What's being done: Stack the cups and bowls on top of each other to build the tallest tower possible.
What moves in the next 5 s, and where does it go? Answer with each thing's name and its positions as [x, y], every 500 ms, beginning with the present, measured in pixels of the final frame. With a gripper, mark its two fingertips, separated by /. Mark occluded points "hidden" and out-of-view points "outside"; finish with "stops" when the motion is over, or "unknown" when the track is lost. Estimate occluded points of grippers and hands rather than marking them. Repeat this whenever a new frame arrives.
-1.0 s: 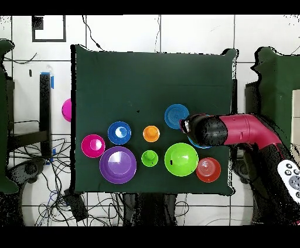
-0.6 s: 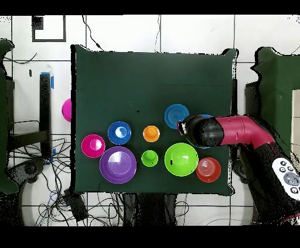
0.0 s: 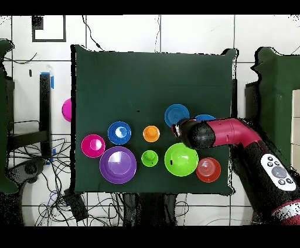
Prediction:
large blue bowl: [204, 131] [204, 131] [204, 131] [204, 131] [204, 131] [204, 131] [203, 132] [205, 129] [211, 126] stops
gripper: [177, 125]/[186, 122] [175, 126]/[183, 123] [179, 124]/[188, 121] [185, 121]/[194, 118] [185, 122]/[194, 118] [179, 129]/[187, 126] [176, 133]/[185, 130] [180, 136]/[188, 134] [188, 134]/[196, 133] [194, 130]/[203, 129] [193, 129]/[202, 128]

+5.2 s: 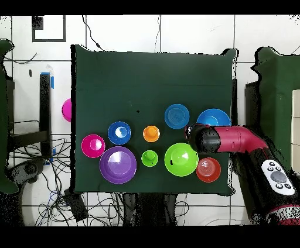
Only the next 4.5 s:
large blue bowl: [213, 125] [212, 127] [210, 129] [213, 127] [215, 124] [215, 116] [207, 117] [189, 124] [175, 127] [175, 123]
gripper: [191, 129]/[200, 129] [189, 131]/[196, 130] [195, 128]/[196, 128] [196, 127]/[197, 127] [200, 122]/[200, 122] [198, 117]/[198, 117] [184, 122]/[184, 122] [166, 129]/[166, 129] [157, 128]/[157, 128] [159, 122]/[159, 122]

